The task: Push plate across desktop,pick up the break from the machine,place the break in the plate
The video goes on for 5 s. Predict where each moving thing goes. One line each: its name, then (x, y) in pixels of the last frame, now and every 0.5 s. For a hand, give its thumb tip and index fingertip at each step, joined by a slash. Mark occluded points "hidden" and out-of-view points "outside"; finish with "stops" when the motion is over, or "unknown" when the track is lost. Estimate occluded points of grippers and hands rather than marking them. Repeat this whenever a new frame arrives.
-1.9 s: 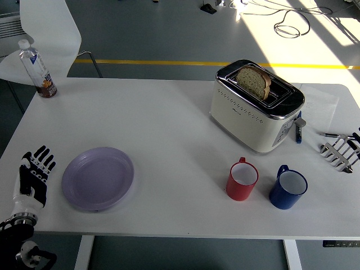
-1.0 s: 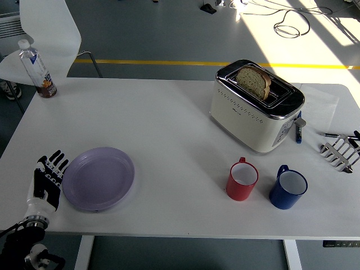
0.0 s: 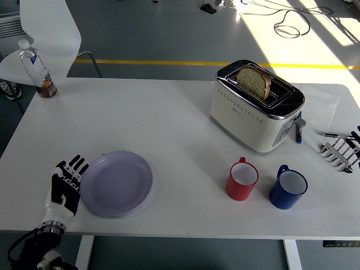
purple plate: (116, 183) (132, 187) (146, 191) (161, 197) (174, 204) stops
left robot hand: (64, 162)/(79, 156) (79, 162)/(94, 156) (90, 161)/(106, 156) (105, 163)/(122, 158) (121, 161)/(138, 157) (105, 154)/(123, 149) (56, 139)/(74, 132) (59, 141)/(76, 134) (54, 143)/(71, 137) (52, 146)/(69, 140) (55, 146)/(72, 140)
right robot hand: (346, 140)/(352, 132) (345, 138)/(352, 130) (345, 138)/(352, 130) (346, 137)/(352, 129) (346, 136)/(353, 129) (346, 125)/(352, 116) (348, 75)/(354, 59) (296, 42)/(316, 3) (264, 55)/(268, 25) (260, 68)/(265, 48) (251, 73)/(256, 56)

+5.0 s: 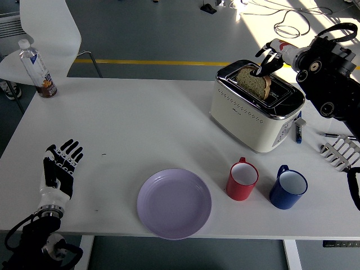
slice of bread: (253, 88) (253, 88) (253, 88) (253, 88) (253, 88) (251, 88) (251, 84) (241, 67) (229, 59) (207, 109) (181, 174)
left robot hand: (55, 146)/(72, 140) (56, 148)/(73, 143) (57, 149)/(75, 144) (58, 150)/(76, 145) (60, 151)/(77, 146) (60, 151)/(77, 146) (60, 151)/(77, 146) (61, 152)/(78, 147) stops
right robot hand: (251, 73)/(256, 56) (250, 78)/(257, 62) (255, 80)/(264, 66) (250, 84)/(263, 71) (249, 81)/(260, 69) (251, 83)/(257, 67) (253, 79)/(255, 64) (233, 57)/(235, 41) (226, 45)/(227, 27) (203, 91)/(202, 76) (176, 155)/(172, 141)

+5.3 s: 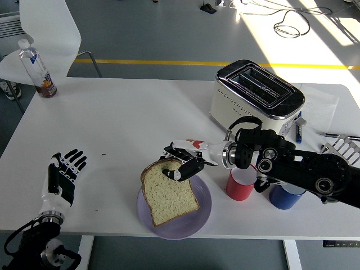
slice of bread: (169, 192) (168, 198) (173, 198) (173, 196) (173, 199) (175, 203) stops
left robot hand: (60, 154)/(77, 150) (60, 153)/(77, 149) (60, 153)/(75, 147) (60, 155)/(75, 147) (61, 155)/(76, 147) (60, 153)/(76, 146) (59, 151)/(75, 145) (58, 149)/(75, 143) (57, 142)/(74, 136) (49, 145)/(65, 137) (45, 145)/(60, 136)
right robot hand: (164, 172)/(160, 159) (162, 179)/(158, 167) (169, 182)/(162, 169) (172, 182)/(159, 166) (165, 162)/(153, 139) (177, 102)/(169, 70) (206, 47)/(201, 7) outside outside (353, 151)/(357, 145) (347, 153)/(353, 146)

